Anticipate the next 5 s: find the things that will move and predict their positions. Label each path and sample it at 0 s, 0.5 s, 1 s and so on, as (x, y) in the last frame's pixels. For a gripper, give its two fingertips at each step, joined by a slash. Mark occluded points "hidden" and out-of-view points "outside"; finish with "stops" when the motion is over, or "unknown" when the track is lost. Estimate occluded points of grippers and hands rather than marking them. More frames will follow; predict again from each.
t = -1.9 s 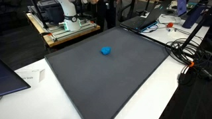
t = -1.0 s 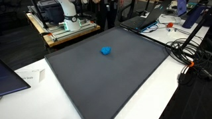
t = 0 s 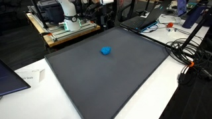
gripper: (107, 30)/(112, 26) (105, 36)/(110, 31) (103, 38)/(109, 33) (101, 41)/(107, 35) (100, 40)/(107, 35) (99, 38)/(107, 35) (107, 25)/(116, 23) (111, 21)/(120, 21) (116, 25)/(125, 26) (119, 34)/(127, 34) (118, 40)/(126, 38)

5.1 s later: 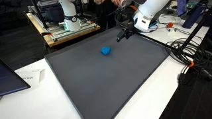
gripper: (118, 41)/(126, 39) (115, 48)/(123, 43) (109, 54)/(118, 47) (103, 60)/(112, 52) (97, 59)/(107, 51) (94, 52)/(103, 45) (94, 50)/(103, 43) (91, 51)/(100, 44) (89, 49)/(99, 43) (86, 43)/(97, 40) (89, 36)/(100, 35)

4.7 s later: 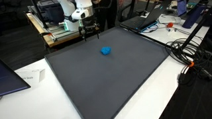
gripper: (86, 41)/(98, 39) (92, 32)/(104, 31) (99, 26)/(110, 25) (101, 25)/(112, 25) (107, 26)/(117, 27) (111, 34)/(120, 34) (111, 42)/(119, 41) (108, 49)/(115, 46) (106, 52)/(112, 48) (104, 53)/(110, 49) (102, 54)/(109, 50)

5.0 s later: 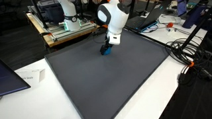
gripper: (102, 54)/(109, 50) (102, 56)/(109, 50) (102, 56)/(108, 50) (102, 54)/(108, 47) (103, 53)/(109, 46) (103, 53)/(109, 46) (103, 52)/(109, 46) (102, 53)/(109, 47) (104, 53)/(108, 49) (106, 52)/(107, 51) (109, 49)/(109, 49)

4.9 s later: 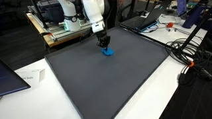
crumpled blue cloth: (108, 51) (111, 43) (114, 34) (118, 25) (119, 15) (118, 11) (111, 30) (104, 48) stops
gripper: (107, 51)/(108, 50) (113, 43)/(113, 43) (116, 35)/(116, 35) (117, 25)/(118, 24) (119, 12)/(119, 12) (119, 5)/(120, 5) outside (114, 6)/(124, 4) (108, 27)/(117, 24) (104, 36)/(113, 31) (105, 35)/(114, 30)

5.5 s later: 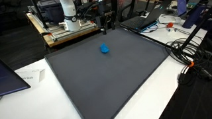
gripper: (106, 35)/(114, 30) (103, 28)/(111, 24) (100, 24)/(109, 22) (105, 27)/(114, 26) (109, 26)/(117, 28) (114, 28)/(122, 31) (117, 35)/(124, 38) (119, 39)/(125, 43) (117, 39)/(123, 44) (117, 40)/(123, 45) (118, 39)/(124, 44)

